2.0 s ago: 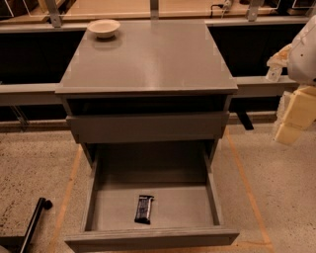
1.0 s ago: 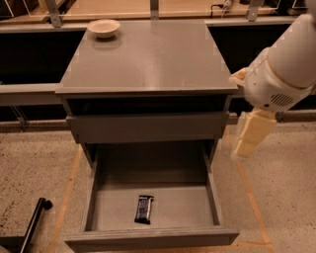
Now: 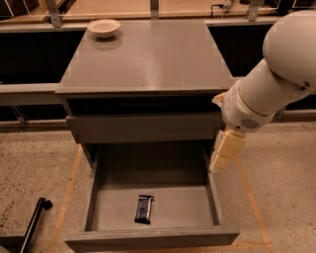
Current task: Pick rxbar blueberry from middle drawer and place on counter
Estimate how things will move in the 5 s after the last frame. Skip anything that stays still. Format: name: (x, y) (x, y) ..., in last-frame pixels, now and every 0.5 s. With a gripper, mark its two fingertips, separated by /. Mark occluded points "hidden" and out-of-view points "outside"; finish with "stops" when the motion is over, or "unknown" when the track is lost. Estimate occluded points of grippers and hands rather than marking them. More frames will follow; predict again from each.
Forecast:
robot gripper: (214, 170)/(213, 100) (203, 186)/(201, 123) (193, 194)/(192, 136) (185, 200)/(185, 145) (180, 208)/(181, 153) (171, 211)/(172, 160) (166, 211)/(167, 163) (162, 211)/(165, 164) (153, 206)/(156, 161) (144, 210)/(149, 167) (137, 218)/(145, 176)

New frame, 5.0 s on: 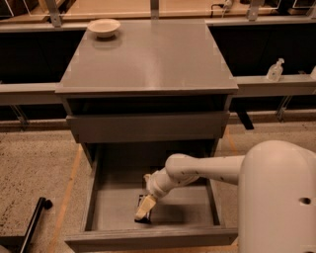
dark blue RXBAR: (144, 210) (144, 210) (144, 210) (146, 206) (151, 205) (152, 207) stops
robot gripper: (137, 218)/(145, 176) (135, 223)/(145, 182) (132, 227)/(145, 188) (136, 215)/(143, 193) (138, 213)/(140, 204) (137, 211)/(140, 204) (138, 200)/(140, 195) (136, 204)/(143, 186) (139, 217)/(156, 177) (137, 222)/(155, 183) (136, 227)/(154, 188)

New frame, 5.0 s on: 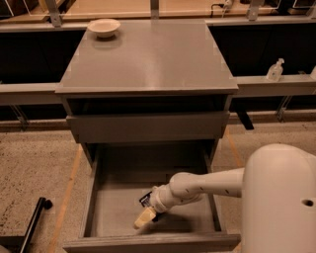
dark blue RXBAR: (153, 207) (152, 207) (149, 214) (147, 221) (148, 217) (148, 205) (146, 195) (152, 182) (165, 160) (175, 128) (177, 105)
robot gripper: (136, 227)/(154, 188) (135, 224)/(149, 196) (136, 221)/(143, 207) (137, 218)/(140, 212) (138, 210)/(141, 205) (140, 197)/(142, 193) (141, 188)/(143, 184) (149, 175)/(151, 171) (160, 153)/(162, 148) (169, 120)/(171, 115) (170, 96)/(172, 91)

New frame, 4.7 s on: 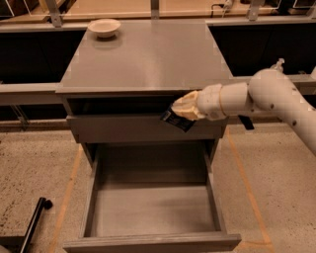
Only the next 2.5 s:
dark blue RXBAR: (178, 118) (176, 99) (175, 80) (173, 69) (171, 73) (169, 78)
robot gripper: (172, 109)/(174, 104) (169, 90)/(172, 84) (167, 70)/(169, 64) (165, 59)/(167, 51) (163, 65)/(166, 48) (161, 72)/(166, 45)

